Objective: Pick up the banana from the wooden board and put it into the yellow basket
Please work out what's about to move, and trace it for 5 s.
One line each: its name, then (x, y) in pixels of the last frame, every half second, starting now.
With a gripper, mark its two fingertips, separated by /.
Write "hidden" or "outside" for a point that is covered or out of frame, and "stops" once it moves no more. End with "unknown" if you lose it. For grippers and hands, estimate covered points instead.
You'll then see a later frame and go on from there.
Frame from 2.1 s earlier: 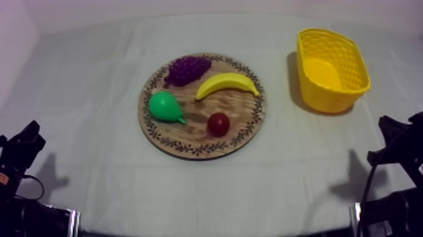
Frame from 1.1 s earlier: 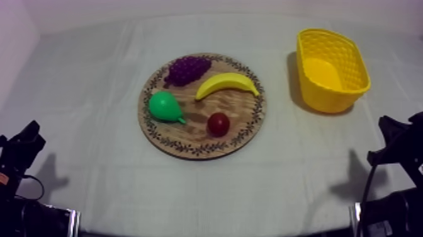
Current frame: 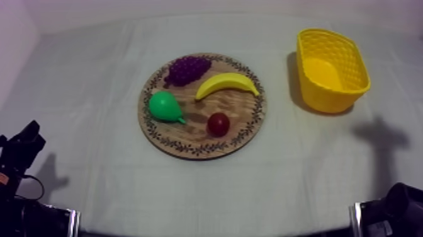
robot's right gripper: outside outside (299, 12)/(299, 12) (251, 30)/(252, 29) (253, 52)/(254, 46) (252, 61)/(252, 51) (246, 92)/(242, 48) (235, 93)/(233, 51) (221, 101)/(221, 63) (220, 104)/(221, 68) (219, 100)/(222, 65)

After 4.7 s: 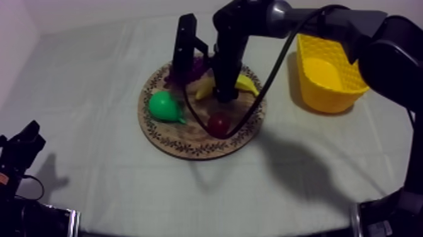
yellow banana: (227, 83) (227, 83) (227, 83) (223, 84) (242, 48) (268, 13) (302, 18) (336, 22) (345, 36) (342, 50) (339, 62)
robot's right gripper: (220, 102)/(222, 67) (218, 98)/(223, 64) (220, 97)/(223, 75) (221, 94)/(223, 79) (232, 56)/(236, 40) (263, 12)/outside outside (326, 20)/(343, 21) (339, 35)/(355, 37) (333, 49)/(349, 50) (329, 60)/(345, 60)

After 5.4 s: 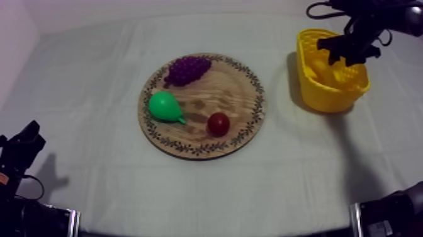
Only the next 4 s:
robot's right gripper: (325, 63)/(345, 63) (328, 63)/(344, 63) (335, 58)/(336, 58) (373, 40)/(374, 40) (377, 92)/(377, 92) (377, 119)/(377, 118) stops

